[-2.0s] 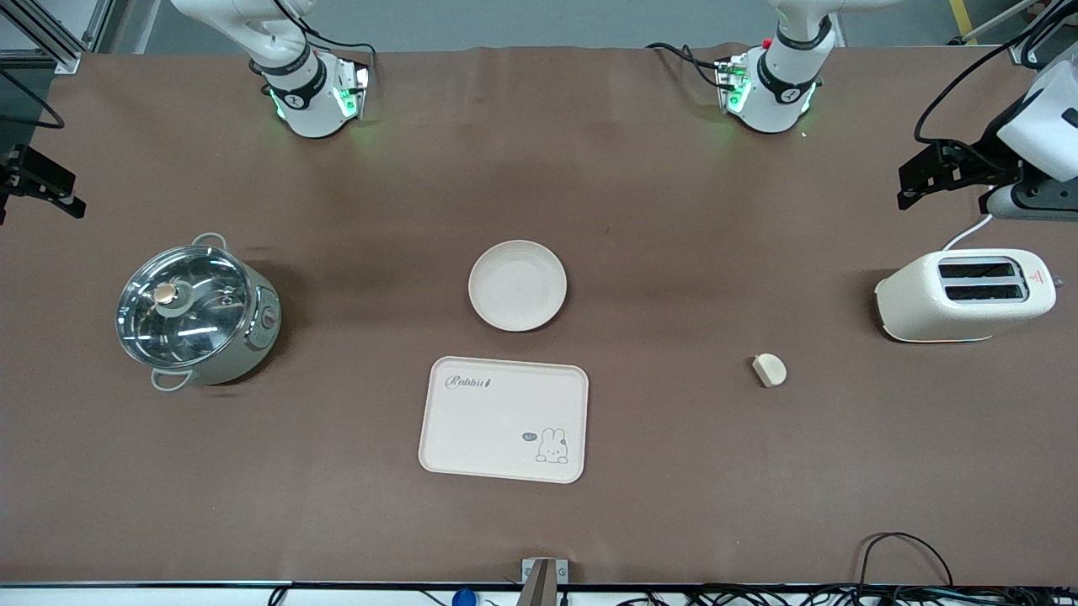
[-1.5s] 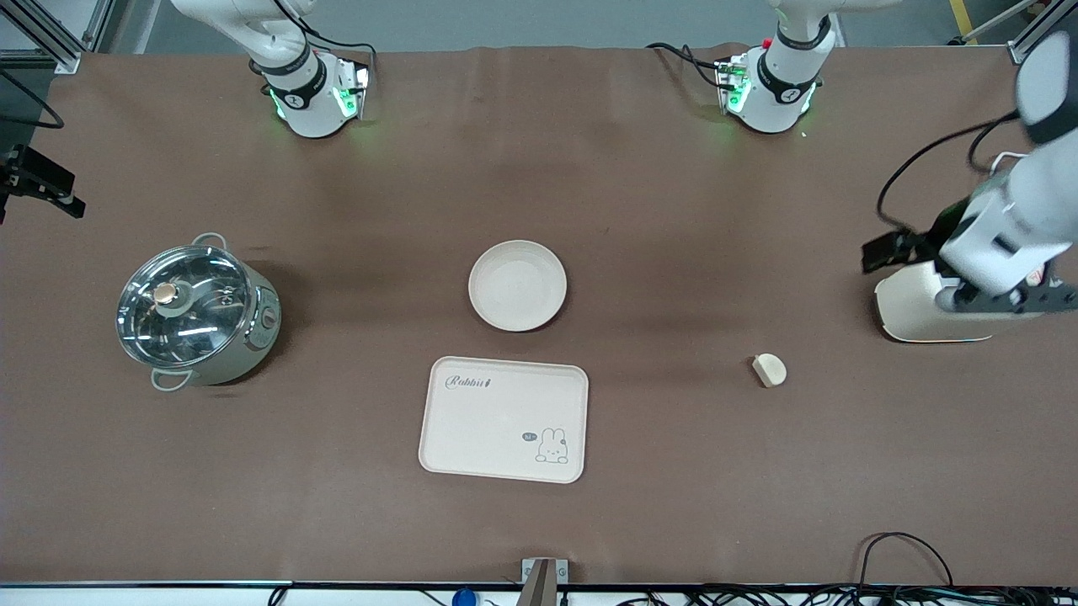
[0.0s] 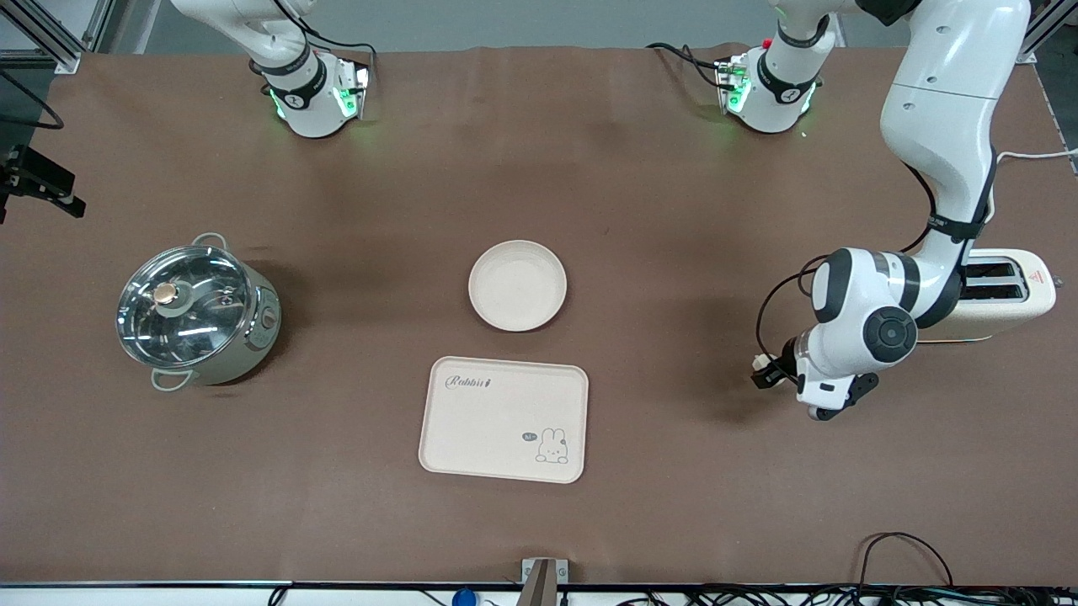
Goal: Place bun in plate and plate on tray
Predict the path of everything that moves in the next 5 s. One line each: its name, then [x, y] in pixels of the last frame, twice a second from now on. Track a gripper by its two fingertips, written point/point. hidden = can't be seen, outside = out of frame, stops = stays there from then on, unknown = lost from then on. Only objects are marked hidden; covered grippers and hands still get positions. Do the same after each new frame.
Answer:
small white bun: [770, 369] [770, 369] [755, 365] [625, 318] hidden hidden hidden hidden [515, 288] [520, 291] [525, 294]
robot's left gripper: [759, 377]/[788, 356] [763, 377]/[777, 366] [752, 373]/[762, 367] [619, 325]/[631, 319] [524, 289]/[535, 285] [499, 291]/[523, 282] [509, 309]/[552, 291] [651, 349]/[701, 325] [821, 322]/[888, 304] [890, 259]/[967, 249] [936, 209]/[1016, 204]
robot's right gripper: [5, 217]/[80, 211] [5, 217]/[80, 211] [72, 236]/[128, 230] [180, 280]/[223, 274] [300, 305]/[336, 302] [361, 294]/[395, 294] [416, 285]/[449, 287] [442, 273]/[472, 275] [456, 274]/[481, 275] [474, 281]/[478, 281] [480, 285]/[482, 285]

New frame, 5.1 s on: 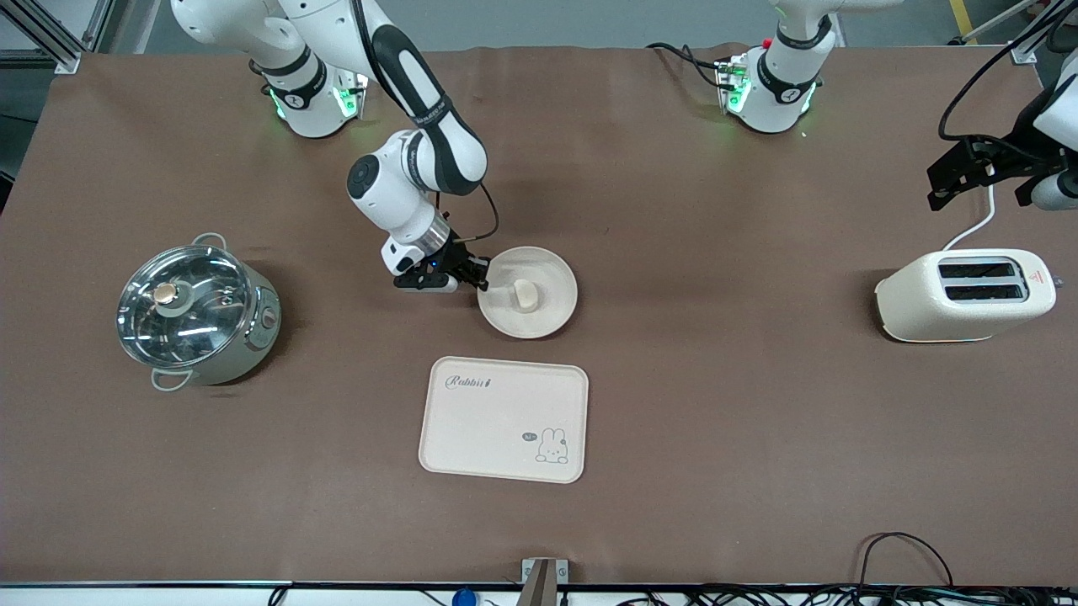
small white bun: [526, 295] [517, 337] [509, 379] [500, 421] stops
round cream plate: [527, 291] [519, 334] [511, 376] [504, 417] stops
robot's left gripper: [935, 205]/[1015, 200] [930, 204]/[1009, 200] [926, 205]/[1005, 201] [925, 205]/[1004, 201] [925, 205]/[1003, 201] [925, 205]/[1003, 201] [925, 205]/[1003, 201] [923, 205]/[1001, 201] [921, 205]/[999, 202] [921, 205]/[999, 202] [906, 202]/[982, 201]
robot's right gripper: [482, 287]/[484, 287] [482, 323]/[484, 323] [451, 383]/[452, 383] [459, 404]/[461, 404] [451, 404]/[472, 410] [431, 384]/[463, 393] [383, 344]/[413, 355] [263, 307]/[298, 312] [47, 238]/[118, 241] outside/[61, 222] outside/[75, 229]

